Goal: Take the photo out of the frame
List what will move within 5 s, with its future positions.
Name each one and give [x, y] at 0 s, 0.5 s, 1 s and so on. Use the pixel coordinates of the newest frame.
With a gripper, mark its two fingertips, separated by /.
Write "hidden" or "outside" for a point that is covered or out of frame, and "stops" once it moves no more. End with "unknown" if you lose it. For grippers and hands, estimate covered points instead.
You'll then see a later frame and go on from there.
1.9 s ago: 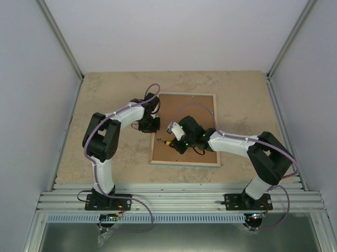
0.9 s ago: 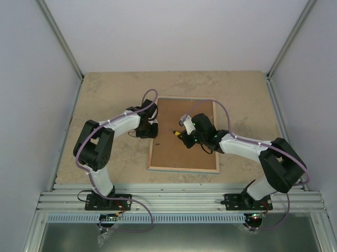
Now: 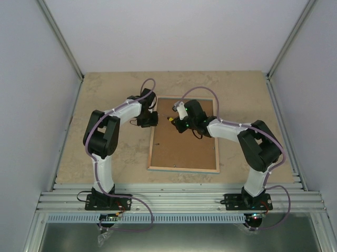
yellow-handled screwdriver: [170, 119] [167, 119] [165, 119] [165, 119] [165, 117] [171, 109] [171, 115] [168, 120] stops
robot's right gripper: [172, 122]/[175, 120] [168, 121]/[170, 119] [167, 121]/[169, 120] [166, 121]/[169, 119] [167, 119]/[170, 118] [174, 111]/[177, 110] [172, 117]/[174, 116] [169, 122]/[172, 121] stops

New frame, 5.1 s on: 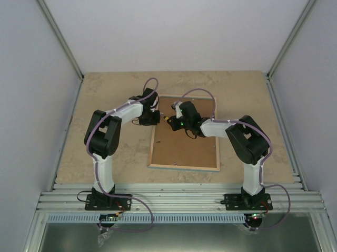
wooden picture frame: [185, 132] [185, 132] [184, 134] [180, 137] [178, 137] [178, 137] [178, 137] [178, 136] [190, 123] [190, 126] [191, 130]
yellow-handled screwdriver: [167, 119] [169, 118] [180, 117] [191, 119] [194, 116] [193, 116] [193, 117] [192, 118] [191, 119] [188, 120] [182, 123]
robot's left gripper: [154, 124]/[156, 124] [154, 124]/[156, 124] [150, 131]/[153, 130] [144, 143]/[148, 140] [142, 108]/[156, 107] [143, 99]/[158, 102] [150, 104]/[161, 107] [151, 106]/[157, 107] [149, 114]/[152, 114] [147, 127]/[150, 127] [147, 141]/[152, 141]
robot's right gripper: [168, 121]/[171, 120] [170, 120]/[172, 119] [186, 123]/[189, 122] [194, 121]/[197, 120] [195, 119]/[198, 118] [194, 119]/[197, 118] [194, 121]/[197, 120] [193, 122]/[196, 121] [192, 122]/[195, 121] [189, 123]/[192, 122] [183, 125]/[186, 124]

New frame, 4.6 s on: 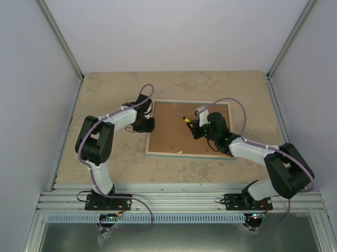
wooden picture frame: [191, 129] [191, 131] [192, 133] [192, 136] stops
yellow-handled screwdriver: [186, 120] [180, 124] [173, 128] [167, 131] [164, 133] [163, 133] [163, 132] [165, 129] [167, 126] [165, 126] [165, 127]
robot's left gripper: [148, 131]/[151, 131] [146, 141]/[152, 141] [145, 135]/[153, 134] [149, 135]/[152, 135] stops
robot's right gripper: [188, 123]/[190, 122] [181, 126]/[183, 125] [176, 131]/[178, 129] [169, 134]/[171, 132] [166, 136]/[168, 134] [165, 135]/[167, 134] [165, 135]/[167, 133] [167, 131]/[170, 129] [168, 128]/[170, 126] [166, 128]/[168, 127] [166, 130]/[168, 128]

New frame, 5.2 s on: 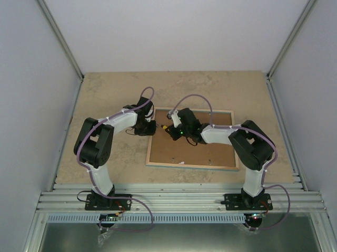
yellow-handled screwdriver: [165, 128] [165, 128] [166, 129] [166, 130] [167, 132] [177, 126] [178, 123] [179, 122] [180, 121] stops
robot's left gripper: [150, 134]/[153, 134] [150, 134]/[153, 134] [150, 134]/[153, 134] [150, 135]/[153, 135] [150, 135]/[153, 135] [149, 135]/[152, 135] [148, 147]/[151, 145] [144, 137]/[156, 134] [148, 120]/[162, 124] [149, 117]/[161, 122] [154, 120]/[161, 123]
robot's right gripper: [166, 130]/[169, 128] [167, 130]/[169, 129] [167, 132]/[170, 130] [168, 133]/[170, 131] [169, 134]/[171, 132] [177, 130]/[179, 128] [179, 127]/[182, 125] [180, 126]/[183, 124] [182, 124]/[185, 122] stops

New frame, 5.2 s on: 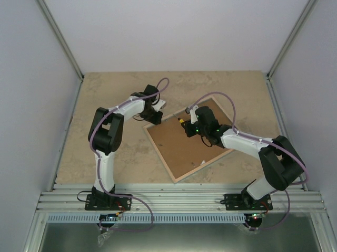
wooden picture frame: [193, 137] [192, 125] [185, 125] stops
yellow-handled screwdriver: [181, 121] [179, 123] [173, 128] [166, 133] [165, 134] [164, 136] [164, 136] [165, 135] stops
robot's left gripper: [155, 121]/[160, 123] [152, 129]/[155, 129] [149, 139]/[152, 139] stops
robot's right gripper: [182, 124]/[185, 123] [180, 126]/[183, 125] [172, 132]/[175, 130] [168, 135]/[170, 134] [166, 137]/[169, 135] [166, 139]/[168, 137] [166, 139]/[168, 137] [166, 138]/[168, 136] [169, 135]/[172, 133] stops

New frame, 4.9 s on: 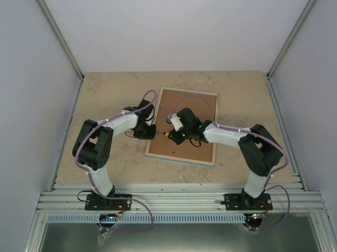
wooden picture frame: [184, 125] [184, 125] [184, 128] [183, 132] [182, 137] [182, 137] [182, 137] [182, 138] [183, 142] [183, 146] [183, 146]
yellow-handled screwdriver: [167, 134] [167, 134] [171, 129] [174, 126] [175, 125] [175, 125] [174, 124] [172, 125] [169, 127] [166, 130] [165, 129]
robot's left gripper: [149, 138]/[152, 138] [149, 138]/[152, 138] [149, 139]/[152, 139] [146, 152]/[150, 152] [147, 130]/[156, 129] [146, 125]/[154, 124] [150, 126]/[154, 126] [152, 131]/[154, 131] [152, 134]/[154, 134] stops
robot's right gripper: [169, 137]/[171, 135] [169, 137]/[171, 135] [175, 131]/[177, 130] [176, 129]/[178, 127] [176, 128]/[179, 127] [177, 128]/[179, 126] [175, 127]/[178, 125] [173, 129]/[175, 127] [170, 134]/[172, 132] [167, 133]/[169, 131] [167, 132]/[169, 130]

